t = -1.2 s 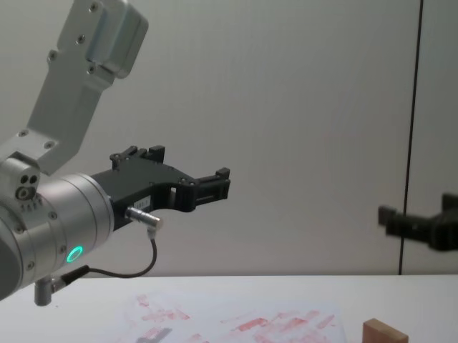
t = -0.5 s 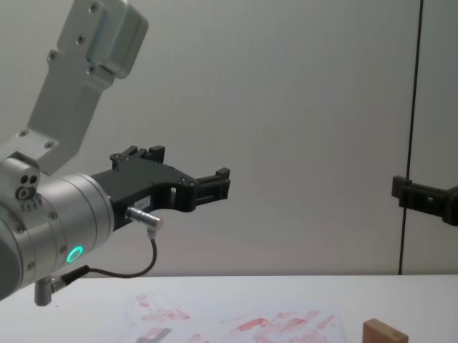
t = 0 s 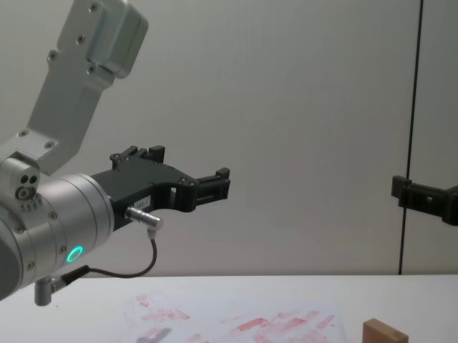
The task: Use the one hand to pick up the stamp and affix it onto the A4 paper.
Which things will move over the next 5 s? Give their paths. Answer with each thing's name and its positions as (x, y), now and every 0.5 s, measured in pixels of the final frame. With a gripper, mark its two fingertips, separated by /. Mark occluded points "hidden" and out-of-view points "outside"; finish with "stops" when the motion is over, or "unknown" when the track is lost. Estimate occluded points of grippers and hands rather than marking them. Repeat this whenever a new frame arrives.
wooden stamp: (384, 341) (384, 341) (384, 341) (384, 341) (384, 341) (384, 340) (380, 338) (376, 336) (329, 329) (282, 322) (253, 324)
right gripper: (397, 186)/(457, 178) (410, 204)/(457, 194) (407, 265)/(457, 248) (393, 321)/(452, 297) (368, 340)/(424, 316) (356, 342)/(405, 323) (360, 339)/(395, 325) (364, 335)/(385, 327) (318, 328)/(339, 320) (272, 321)/(293, 313) (243, 324)/(265, 317)

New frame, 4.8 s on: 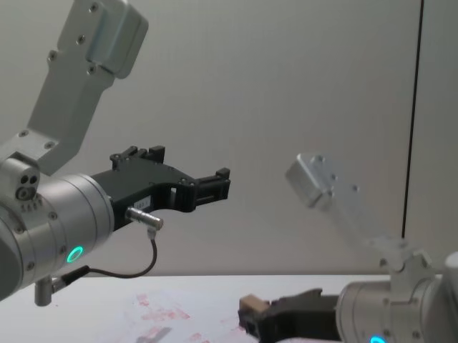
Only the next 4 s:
wooden stamp: (254, 317) (253, 335) (250, 315) (285, 253) (354, 253) (386, 286) (388, 312) (380, 329) (376, 339)
right gripper: (244, 317)/(266, 309) (242, 335)/(264, 331) (240, 315)/(262, 309) (275, 250)/(297, 246) (342, 249)/(364, 245) (374, 282)/(396, 277) (375, 310)/(398, 303) (360, 324)/(389, 313) (351, 333)/(384, 319)

